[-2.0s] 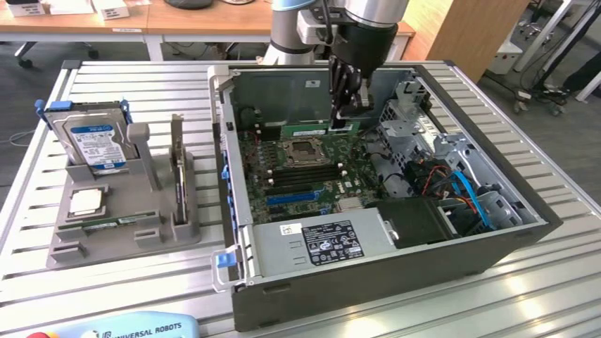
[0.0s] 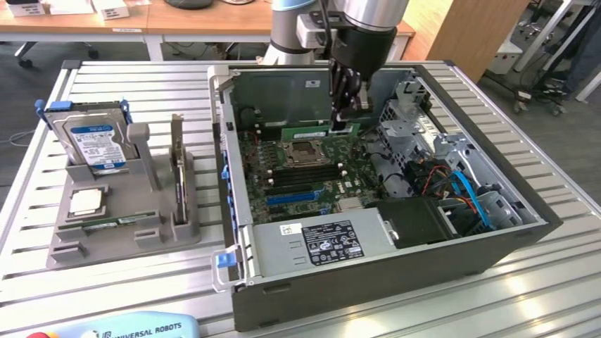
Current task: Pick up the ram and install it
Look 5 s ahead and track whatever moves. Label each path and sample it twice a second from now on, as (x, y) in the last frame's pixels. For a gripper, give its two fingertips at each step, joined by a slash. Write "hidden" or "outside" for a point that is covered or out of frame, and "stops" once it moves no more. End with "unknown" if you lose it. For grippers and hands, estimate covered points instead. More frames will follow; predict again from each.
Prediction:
green RAM stick: (320, 131) (320, 134) (320, 136) (320, 137) (320, 138) (320, 140) (320, 142) (320, 143) (319, 145) stops
gripper: (336, 127)/(336, 127) (336, 128)/(336, 129) (336, 130)/(336, 131) (336, 132)/(336, 132) (335, 133)/(336, 133) (335, 134)/(335, 135) (335, 136)/(335, 137) (334, 138)/(335, 139) (334, 141)/(334, 141) stops

